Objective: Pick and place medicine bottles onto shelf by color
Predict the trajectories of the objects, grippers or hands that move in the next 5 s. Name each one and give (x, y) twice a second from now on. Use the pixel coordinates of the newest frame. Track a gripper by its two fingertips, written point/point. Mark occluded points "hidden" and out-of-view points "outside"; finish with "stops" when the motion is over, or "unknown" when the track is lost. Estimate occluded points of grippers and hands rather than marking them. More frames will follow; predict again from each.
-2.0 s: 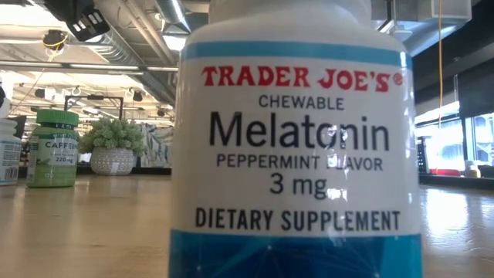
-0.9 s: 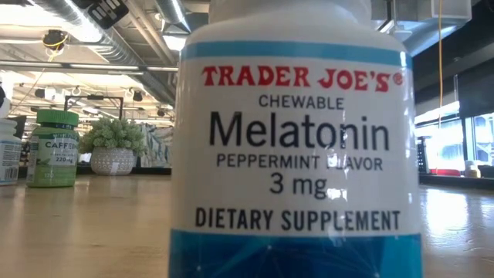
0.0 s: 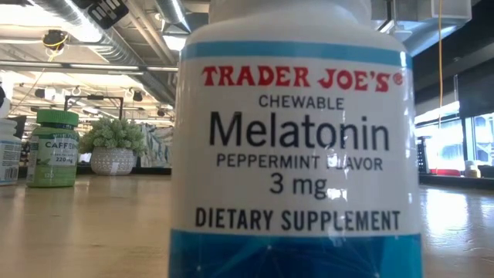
robot's left gripper: outside outside outside outside outside outside outside outside outside (100, 2)/outside (104, 7)/(102, 3)
robot's right gripper: outside outside outside outside outside outside outside outside outside outside (460, 79)/(476, 88)

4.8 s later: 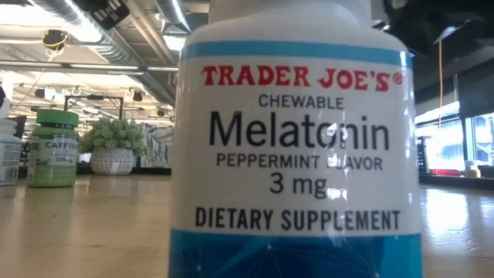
robot's left gripper: (104, 6)/(101, 2) (108, 10)/(105, 7) (126, 12)/(124, 9) (140, 18)/(138, 15) (154, 17)/(152, 15) stops
robot's right gripper: outside (408, 86)/(421, 95) (358, 92)/(366, 99) (321, 84)/(327, 88) (298, 100)/(304, 102) (299, 104)/(306, 106) (334, 108)/(339, 109) (351, 124)/(357, 123) (350, 126)/(355, 124) (349, 126)/(353, 125) (362, 140)/(365, 137)

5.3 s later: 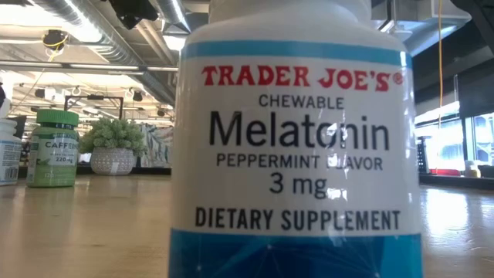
robot's right gripper: (356, 134)/(360, 132) (349, 123)/(353, 122) (347, 114)/(353, 118) (388, 105)/(390, 111) (482, 101)/(491, 106) outside outside outside (479, 145)/(475, 144) (393, 100)/(404, 101) (416, 35)/(431, 47)

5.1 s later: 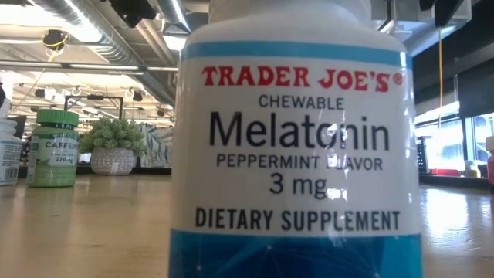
pink bottle with white cap: (492, 170) (492, 170) (492, 170) (492, 170) (492, 170) (484, 162) (462, 134) hidden hidden hidden hidden
robot's right gripper: (418, 25)/(435, 39) (485, 64)/outside outside outside (486, 166)/outside (473, 165)/(489, 172) (430, 123)/(442, 132) (362, 95)/(365, 100) (336, 123)/(338, 126) (335, 135)/(338, 137) (332, 138)/(334, 140)

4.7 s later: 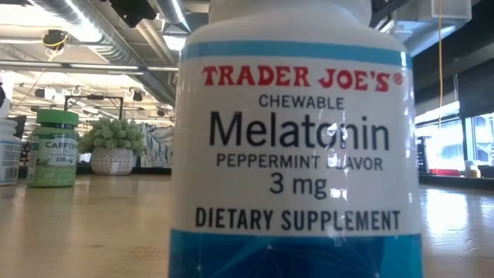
robot's left gripper: (153, 17)/(151, 15) (153, 17)/(151, 15) (153, 17)/(151, 15) (153, 17)/(151, 15) (153, 17)/(151, 15) (153, 17)/(151, 15) (157, 11)/(155, 9) outside (6, 17)/(6, 16) outside (16, 36)/(14, 19)
robot's right gripper: (337, 138)/(340, 140) (330, 138)/(333, 139) (336, 138)/(340, 141) (334, 137)/(339, 140) (334, 124)/(340, 127) (344, 70)/(347, 78) (341, 19)/(335, 34) outside/(331, 10) (325, 5)/(321, 22) outside/(323, 20) outside/(323, 20)

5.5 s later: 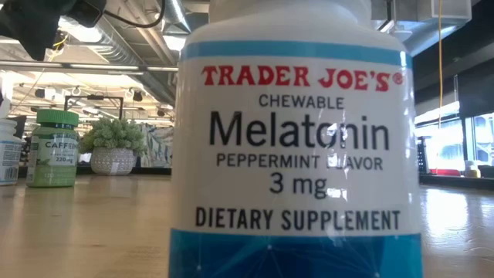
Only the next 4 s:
robot's left gripper: (38, 60)/(46, 49) (46, 66)/(54, 57) (59, 70)/(67, 61) (56, 69)/(64, 59) (47, 68)/(52, 57) (53, 88)/(55, 74) (56, 105)/(49, 96) (61, 124)/(54, 118) (65, 128)/(57, 126)
robot's right gripper: (330, 1)/(322, 22) (303, 31)/(301, 47) (282, 25)/(278, 40) (283, 24)/(278, 40) (283, 24)/(278, 40) (282, 23)/(277, 39) (281, 22)/(277, 38) (279, 19)/(275, 35) (278, 19)/(274, 35)

